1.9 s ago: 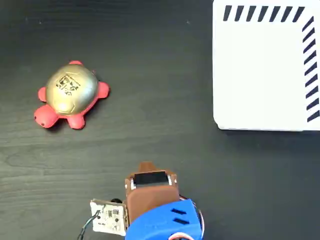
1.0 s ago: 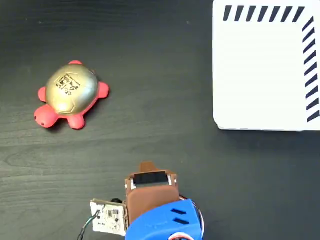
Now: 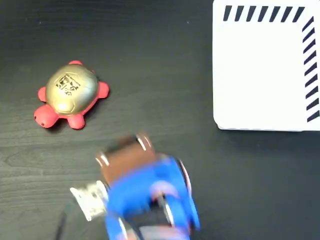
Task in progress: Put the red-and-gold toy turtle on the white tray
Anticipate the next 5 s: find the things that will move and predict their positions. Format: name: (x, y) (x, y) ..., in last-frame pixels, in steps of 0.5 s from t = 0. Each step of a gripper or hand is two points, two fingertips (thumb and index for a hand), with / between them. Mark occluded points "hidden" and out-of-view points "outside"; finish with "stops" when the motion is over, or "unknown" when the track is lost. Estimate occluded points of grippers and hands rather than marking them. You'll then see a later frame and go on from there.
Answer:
red-and-gold toy turtle: (71, 94) (71, 94) (71, 94) (71, 94) (71, 94) (71, 94) (73, 94) (74, 91) (74, 87) (74, 76) (121, 47)
robot gripper: (122, 145)/(123, 149) (91, 101)/(96, 111) (65, 62)/(73, 80) (69, 61)/(81, 92) (72, 63)/(85, 101) (71, 67)/(85, 107) (70, 72)/(84, 110) (70, 72)/(83, 108) (69, 67)/(82, 103) (70, 56)/(83, 93) (122, 25)/(128, 65)

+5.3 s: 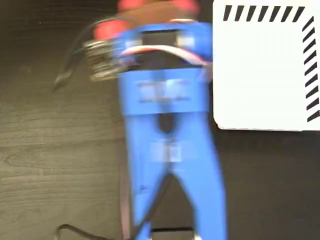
red-and-gold toy turtle: (151, 27) (244, 28) (274, 47) (274, 58) (275, 61) (270, 73) (267, 78) stops
robot gripper: (157, 5)/(158, 46) (254, 8)/(246, 47) (284, 26)/(273, 64) (282, 39)/(272, 77) (284, 41)/(273, 79) (288, 39)/(275, 82) (285, 33)/(273, 74) outside (149, 24)/(149, 32) (148, 64)/(149, 71) (148, 110)/(149, 115)

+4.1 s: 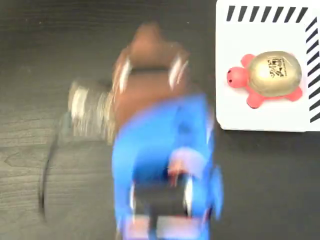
red-and-gold toy turtle: (266, 78) (266, 78) (266, 78) (267, 78) (267, 77) hidden hidden hidden (32, 162) (26, 175) (26, 175)
robot gripper: (149, 24)/(149, 32) (148, 70)/(149, 77) (148, 116)/(149, 121) (148, 158)/(149, 163) stops
human hand: outside outside outside (261, 95)/(251, 61) (262, 93)/(247, 58) outside outside outside (67, 157)/(7, 125) (127, 84)/(58, 64) outside

